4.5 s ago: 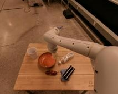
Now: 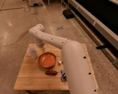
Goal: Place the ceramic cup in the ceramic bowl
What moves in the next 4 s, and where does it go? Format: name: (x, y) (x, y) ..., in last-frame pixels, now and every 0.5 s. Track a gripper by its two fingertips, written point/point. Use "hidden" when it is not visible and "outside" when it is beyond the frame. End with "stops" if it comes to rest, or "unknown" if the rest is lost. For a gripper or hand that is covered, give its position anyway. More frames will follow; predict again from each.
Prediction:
translucent white cup: (33, 53) (33, 53) (33, 53) (33, 53) (33, 53) (34, 53) (38, 53) (44, 52) (47, 55)
robot's right gripper: (43, 53)/(39, 49) (42, 53)/(35, 47) (40, 55)/(33, 49) (40, 56)/(32, 51) (40, 58)/(32, 53) (38, 58)/(35, 56) (39, 53)/(38, 53) (46, 52)/(45, 52) (51, 57)/(47, 55)

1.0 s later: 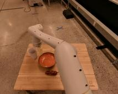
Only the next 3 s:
translucent white cup: (33, 53) (33, 53) (33, 53) (34, 53) (38, 53) (44, 52) (47, 55)
robot's right gripper: (40, 55)/(33, 49) (40, 56)/(32, 51) (40, 58)/(32, 53) (38, 58)/(35, 56) (39, 53)/(38, 53) (46, 52)/(45, 52) (51, 57)/(47, 55)

